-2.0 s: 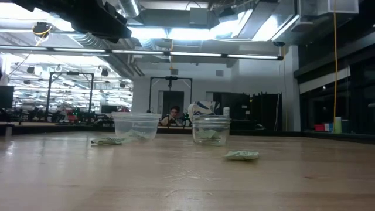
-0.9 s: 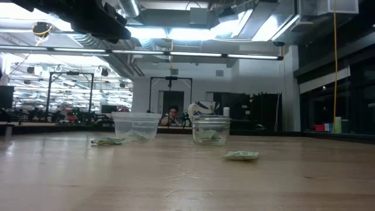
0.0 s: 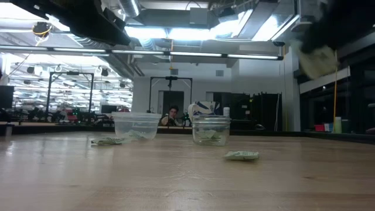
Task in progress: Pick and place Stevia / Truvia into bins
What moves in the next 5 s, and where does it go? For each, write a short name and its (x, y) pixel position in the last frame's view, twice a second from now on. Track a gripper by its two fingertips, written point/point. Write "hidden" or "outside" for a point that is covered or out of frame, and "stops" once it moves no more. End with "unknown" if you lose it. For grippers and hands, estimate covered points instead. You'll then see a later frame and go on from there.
green sweetener packet: (316, 59) (261, 40) (227, 62) (213, 85) (211, 107) (216, 119) (211, 129) stops
robot's left gripper: (128, 42)/(128, 42) (133, 45)/(132, 44) (132, 45)/(132, 45) (131, 47)/(131, 47) (131, 48)/(131, 48) (131, 48)/(131, 47) (131, 47)/(131, 47) (130, 49)/(130, 49) (125, 57)/(125, 57) (126, 56)/(126, 56) (132, 53)/(132, 53)
robot's right gripper: (305, 49)/(305, 50) (250, 28)/(250, 28) (216, 51)/(216, 51) (203, 78)/(203, 78) (201, 104)/(201, 104) (206, 116)/(206, 116) (204, 114)/(204, 115) (204, 75)/(203, 77) (210, 85)/(210, 87) (210, 90)/(210, 92) (211, 102)/(210, 105)

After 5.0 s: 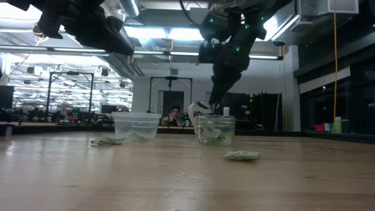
green sweetener packet: hidden hidden hidden hidden hidden hidden hidden (213, 125) (213, 105) (216, 99) (207, 98)
robot's right gripper: (211, 102)/(210, 105) (216, 118)/(213, 120) (220, 131)/(216, 133) (217, 130)/(211, 131) (221, 140)/(215, 139) (220, 141)/(215, 140) (219, 141)/(219, 141) (217, 132)/(217, 132) (213, 109)/(213, 109) (215, 104)/(215, 104) (206, 101)/(206, 101)

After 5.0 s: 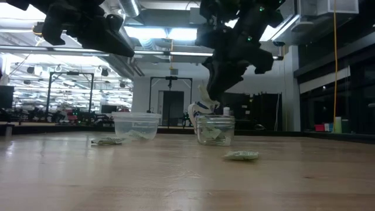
green sweetener packet: (207, 98) (213, 106) (213, 106) (213, 118) (212, 127) stops
green sweetener packet: (108, 141) (108, 141) (108, 141) (108, 141) (108, 141) (108, 141) (108, 141) (108, 141) (110, 142) (113, 135) (110, 99)
robot's left gripper: (132, 55)/(132, 55) (132, 55)/(132, 55) (132, 55)/(132, 55) (132, 55)/(132, 55) (140, 45)/(139, 46) (143, 67)/(140, 64) (124, 87)/(124, 86) (108, 120)/(111, 121) (106, 145)/(110, 149) (102, 152)/(103, 153) (102, 107)/(102, 107)
robot's right gripper: (206, 101)/(206, 101) (210, 110)/(210, 110) (211, 110)/(210, 110) (213, 109)/(211, 108) (219, 59)/(219, 59) (233, 65)/(232, 65) (231, 65)/(231, 65) (222, 43)/(222, 44) (223, 46)/(223, 46) (223, 46)/(223, 47) (224, 50)/(224, 50)

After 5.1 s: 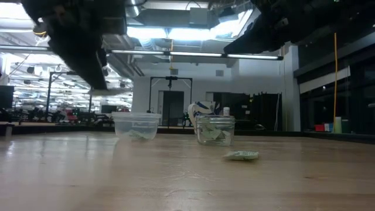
green sweetener packet: (109, 91) (115, 65) (123, 63) (125, 67) (136, 83) (137, 95) (132, 105) (139, 109) (142, 119) (139, 134) (139, 135)
robot's left gripper: (105, 94)/(105, 94) (113, 66)/(113, 66) (122, 64)/(121, 64) (124, 69)/(124, 69) (137, 84)/(137, 84) (135, 97)/(135, 97) (132, 100)/(132, 100) (132, 112)/(132, 112) (136, 115)/(136, 115) (136, 110)/(137, 109) (96, 69)/(94, 67)
robot's right gripper: (224, 50)/(224, 50) (224, 50)/(224, 50) (224, 50)/(224, 50) (224, 50)/(224, 50) (224, 50)/(224, 50) (224, 53)/(224, 54) (222, 55)/(221, 55) (222, 56)/(222, 56) stops

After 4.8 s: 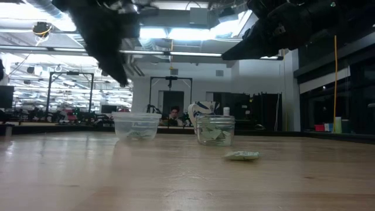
robot's left gripper: (126, 85)/(125, 82) (48, 42)/(48, 42) outside outside outside outside outside outside outside outside outside
robot's right gripper: (222, 57)/(222, 57) (223, 58)/(223, 59) (227, 66)/(227, 67) (226, 63)/(226, 63) (226, 64)/(226, 64) (227, 65)/(227, 66) (223, 77)/(223, 77) (220, 56)/(220, 57) (219, 50)/(219, 50) stops

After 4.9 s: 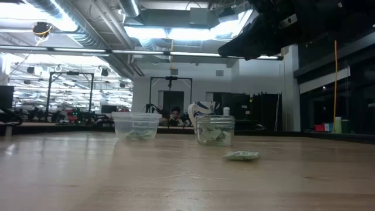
green sweetener packet: hidden hidden (24, 12) (46, 2) hidden hidden (116, 35) (144, 64) (149, 89) (144, 94) (140, 99)
robot's left gripper: outside outside outside outside outside outside (105, 32)/(105, 32) (135, 62)/(135, 62) (142, 91)/(142, 91) (133, 96)/(133, 96) (129, 99)/(129, 99)
robot's right gripper: (219, 50)/(219, 50) (219, 50)/(218, 50) (219, 48)/(218, 49) (217, 44)/(217, 44) (218, 42)/(217, 43) (218, 41)/(217, 42) (218, 44)/(218, 44) (220, 45)/(220, 46) (233, 40)/(232, 41) (233, 46)/(232, 47) (229, 49)/(229, 50)

